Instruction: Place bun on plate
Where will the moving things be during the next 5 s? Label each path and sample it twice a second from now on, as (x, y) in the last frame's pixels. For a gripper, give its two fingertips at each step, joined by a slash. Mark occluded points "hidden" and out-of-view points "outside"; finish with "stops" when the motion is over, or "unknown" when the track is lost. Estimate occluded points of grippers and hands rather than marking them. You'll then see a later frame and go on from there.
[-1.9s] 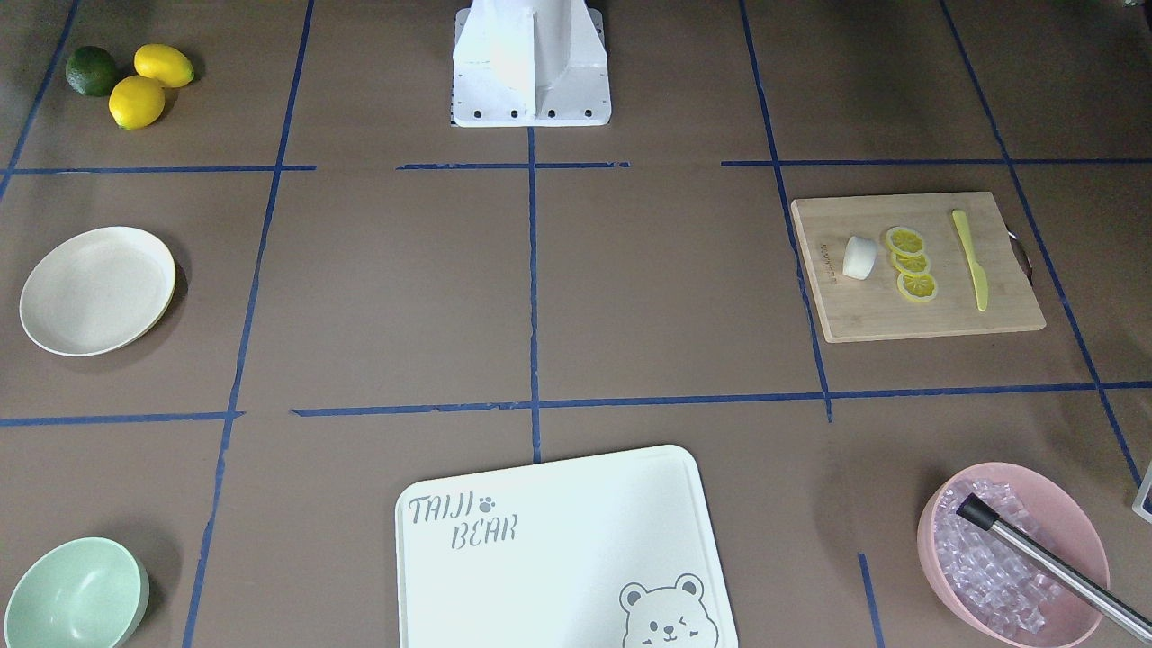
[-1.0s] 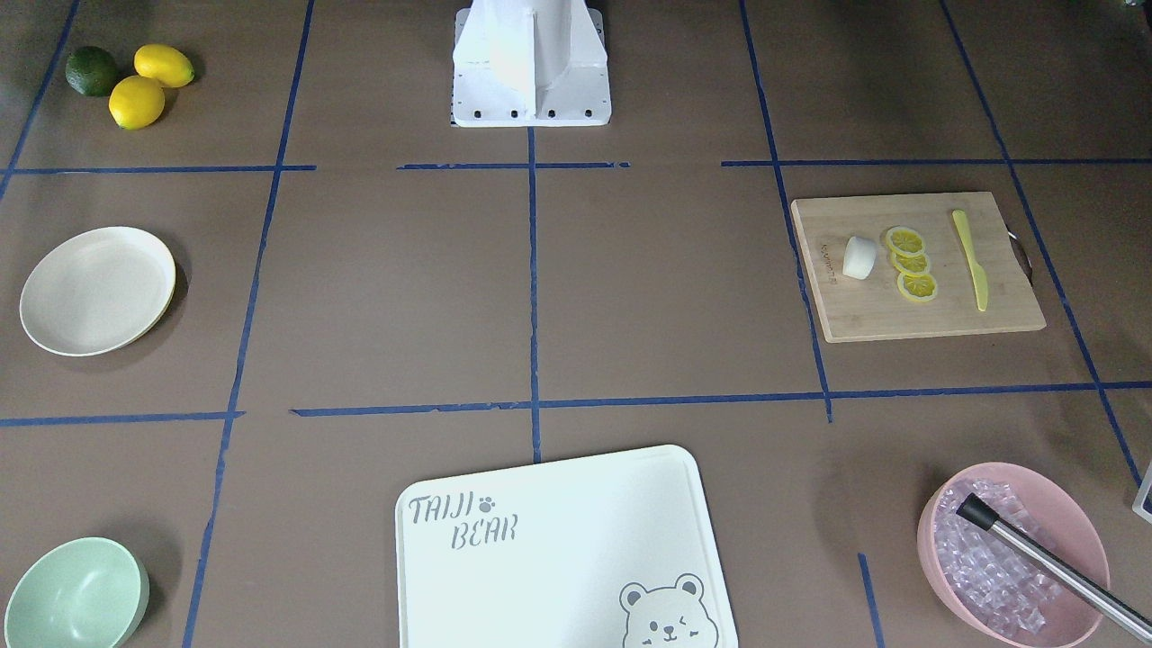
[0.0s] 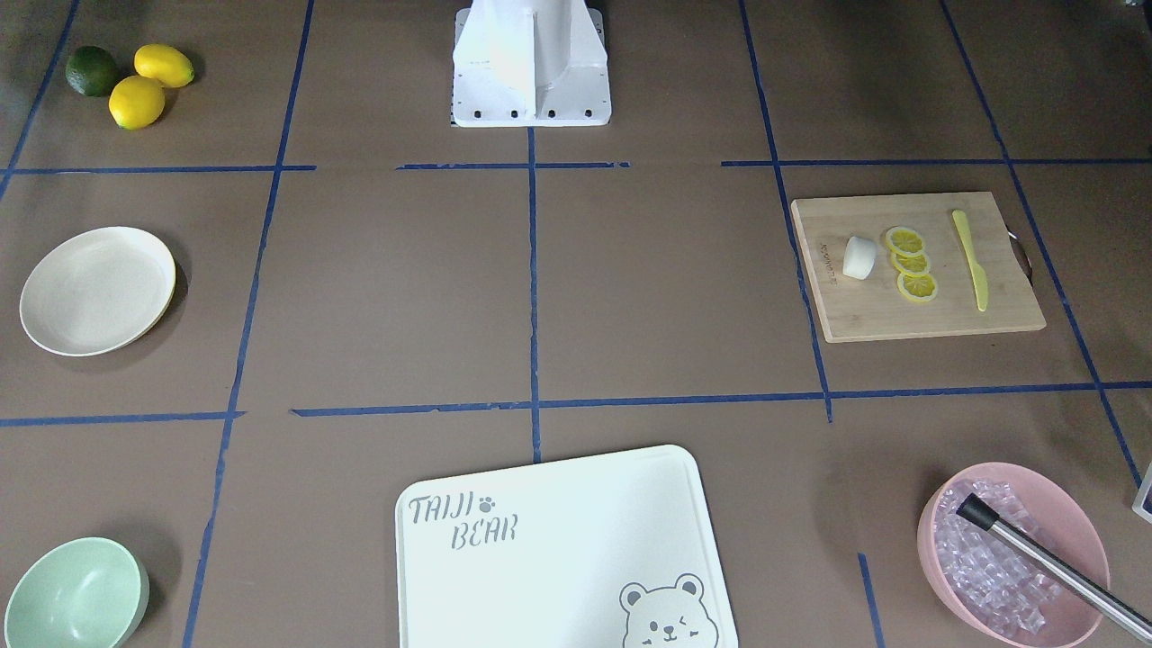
white round plate: (97, 290) (97, 290) (97, 290) (97, 290) (97, 290) (96, 290) (95, 290) (178, 310) (269, 332) (395, 316) (517, 299)
robot's right gripper: outside outside outside (39, 282)/outside (64, 287)/(9, 289) (58, 292)/(24, 292) (53, 292)/(37, 292) (75, 302)/(69, 303) (201, 321)/(199, 320) (396, 300)/(393, 300) (463, 292)/(460, 292)

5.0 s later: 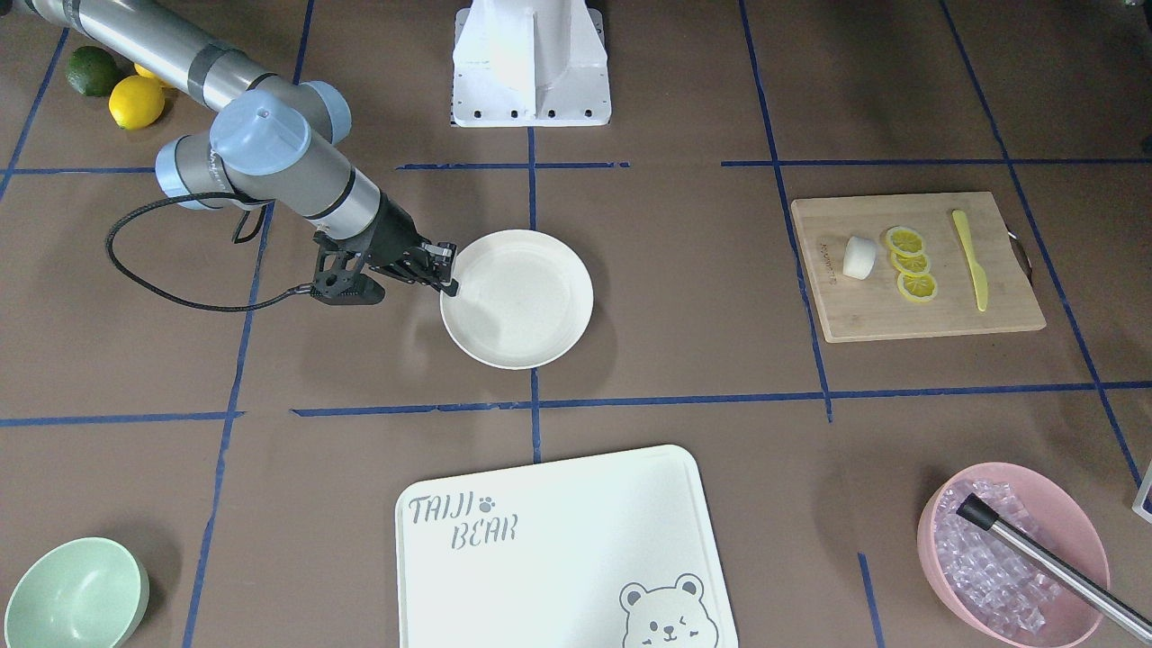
robot's left gripper: outside/(1147, 150) outside/(1143, 149) outside/(1143, 149) outside/(1143, 149) outside/(1139, 151) (1108, 183)/(1046, 165) (978, 220)/(916, 202) (908, 252)/(847, 236) (900, 259)/(840, 244) (891, 265)/(832, 251) (884, 269)/(829, 257)
robot's right gripper: (462, 292)/(459, 292) (475, 294)/(472, 294) (476, 290)/(473, 290) (481, 289)/(464, 289) (432, 275)/(383, 276) (244, 283)/(197, 282) (81, 262)/(27, 271) outside outside outside outside

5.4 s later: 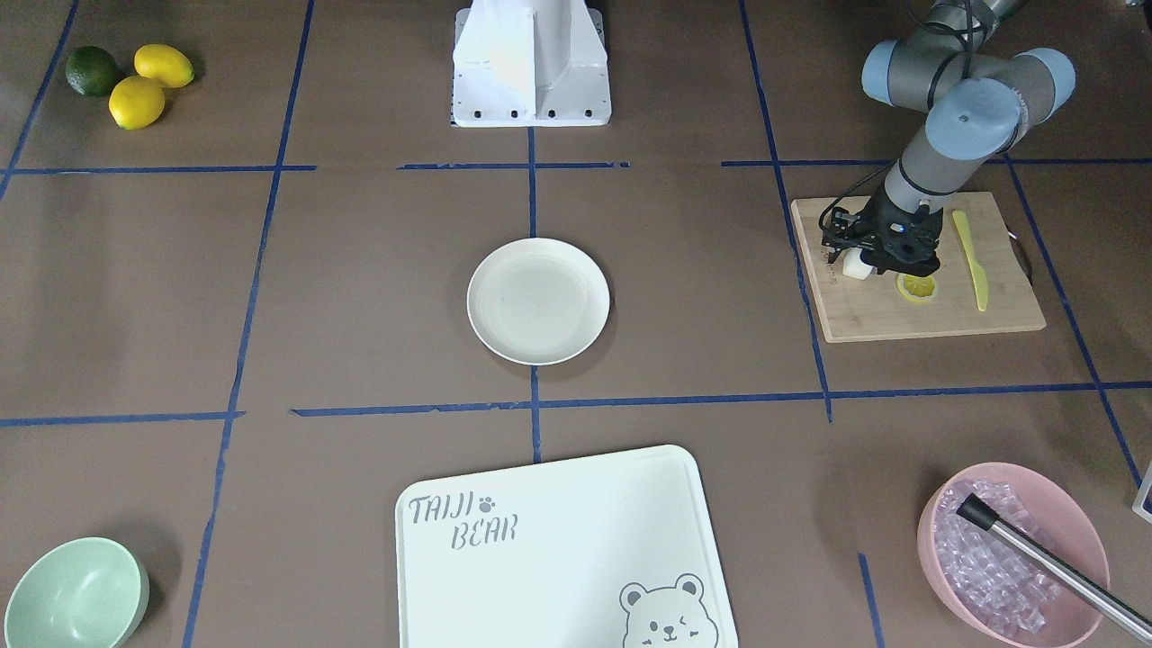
small white bun: (859, 257) (849, 254) (839, 251) (732, 241) (633, 254) (551, 278) (529, 287) stops
robot's left gripper: (878, 270)/(832, 260) (869, 270)/(837, 262) (846, 261)/(832, 257) (744, 254)/(729, 251) (585, 249)/(569, 249) (535, 283)/(519, 284) (536, 296)/(521, 298) (538, 299)/(520, 301) (544, 300)/(520, 302) (558, 298)/(508, 304) (585, 275)/(521, 278)

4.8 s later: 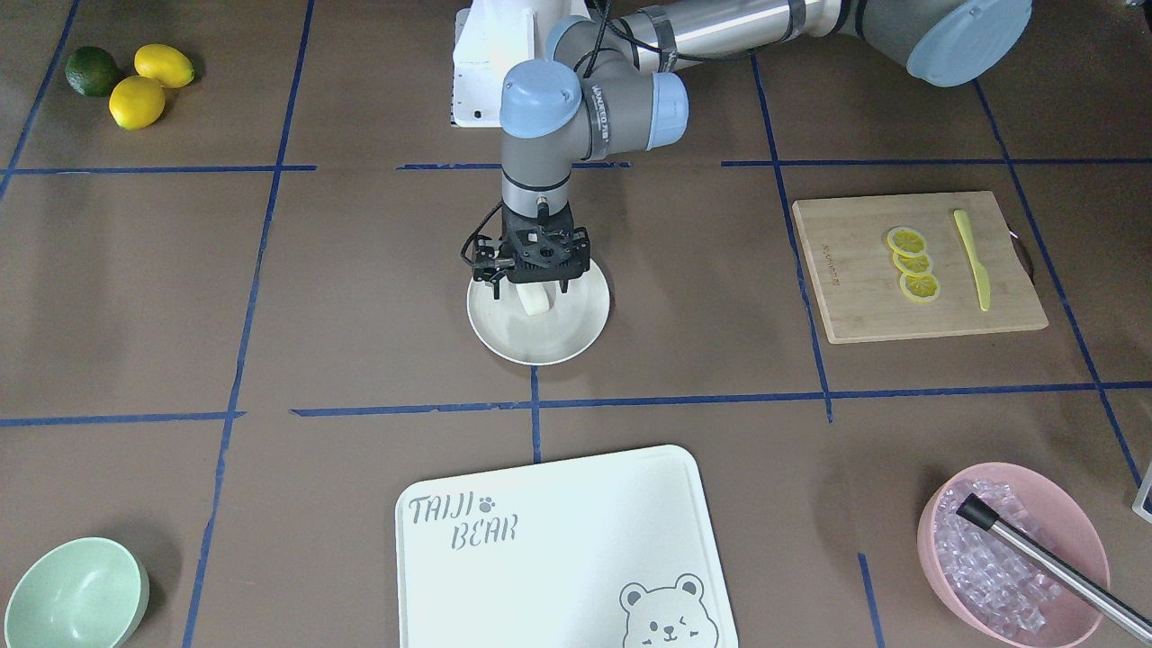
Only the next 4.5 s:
robot's left gripper: (564, 288)/(502, 293) (698, 243)/(630, 238) (981, 224)/(907, 209) outside/(1139, 206) outside outside outside outside outside outside

